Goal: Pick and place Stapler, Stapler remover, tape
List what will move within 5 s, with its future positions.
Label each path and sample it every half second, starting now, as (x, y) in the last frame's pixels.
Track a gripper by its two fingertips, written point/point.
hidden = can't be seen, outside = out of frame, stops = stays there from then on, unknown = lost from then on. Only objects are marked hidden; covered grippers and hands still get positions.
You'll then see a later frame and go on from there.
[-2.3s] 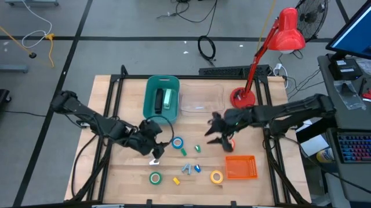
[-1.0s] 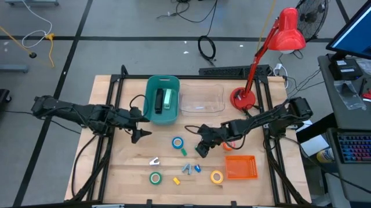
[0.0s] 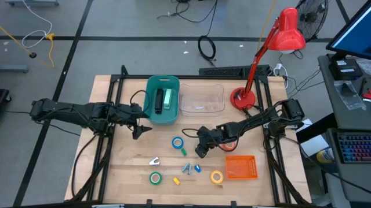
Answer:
robot's right gripper: (197, 149)/(200, 145) (197, 150)/(200, 146) (196, 149)/(199, 146) (191, 153)/(196, 149) (185, 156)/(191, 153) (192, 157)/(199, 151) (196, 153)/(204, 146) stops

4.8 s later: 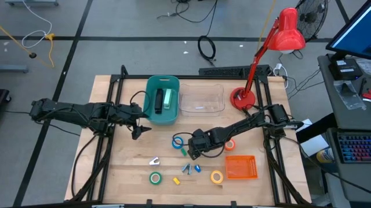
small green stapler: hidden hidden hidden hidden hidden hidden hidden hidden (181, 140) (177, 129) (174, 121)
robot's left gripper: (149, 117)/(152, 129) (149, 117)/(152, 129) (149, 117)/(152, 129) (149, 117)/(152, 129) (149, 117)/(152, 129) (149, 117)/(152, 129) (149, 117)/(152, 129) (153, 115)/(155, 127) (155, 114)/(157, 125) (164, 114)/(166, 123) (171, 115)/(171, 122)
robot's right gripper: (194, 151)/(203, 146) (196, 153)/(204, 147) (198, 153)/(204, 148) (199, 154)/(204, 150) (200, 153)/(203, 151) (201, 153)/(202, 152) (201, 152)/(202, 151) (196, 152)/(197, 151) (183, 144)/(184, 143) (174, 130)/(176, 129) (173, 123)/(174, 122)

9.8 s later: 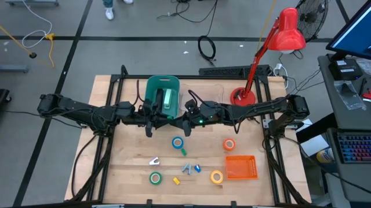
robot's left gripper: (174, 118)/(174, 120) (174, 117)/(173, 119) (174, 113)/(174, 115) (171, 108)/(172, 109) (163, 104)/(165, 105) (166, 107)/(168, 108) (168, 108)/(170, 109) (169, 110)/(170, 111) (168, 111)/(170, 112) stops
robot's right gripper: (170, 122)/(171, 121) (170, 126)/(171, 124) (174, 138)/(176, 134) (193, 138)/(196, 133) (203, 124)/(206, 119) (212, 121)/(213, 117) (216, 121)/(217, 116) stops

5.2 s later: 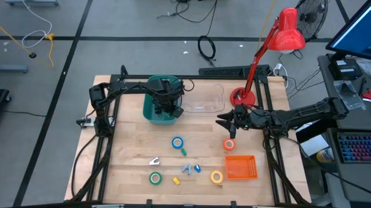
robot's left gripper: (169, 113)/(172, 115) (169, 113)/(172, 115) (167, 107)/(171, 109) (167, 109)/(169, 113) (171, 122)/(173, 126) (164, 125)/(166, 128) (156, 126)/(157, 129) (154, 125)/(154, 129) (145, 125)/(144, 130) stops
robot's right gripper: (216, 121)/(217, 117) (216, 121)/(217, 117) (216, 123)/(217, 118) (216, 124)/(217, 119) (216, 133)/(215, 128) (207, 154)/(207, 149) (200, 166)/(201, 162) (198, 174)/(200, 170) (198, 170)/(201, 168) stops

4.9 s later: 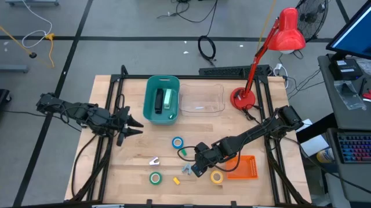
robot's right gripper: (197, 169)/(202, 165) (187, 173)/(192, 167) (195, 172)/(201, 166) (196, 171)/(202, 167) (196, 174)/(202, 169) (196, 172)/(203, 168) (199, 171)/(206, 167) (197, 170)/(204, 166) (194, 172)/(201, 168) stops

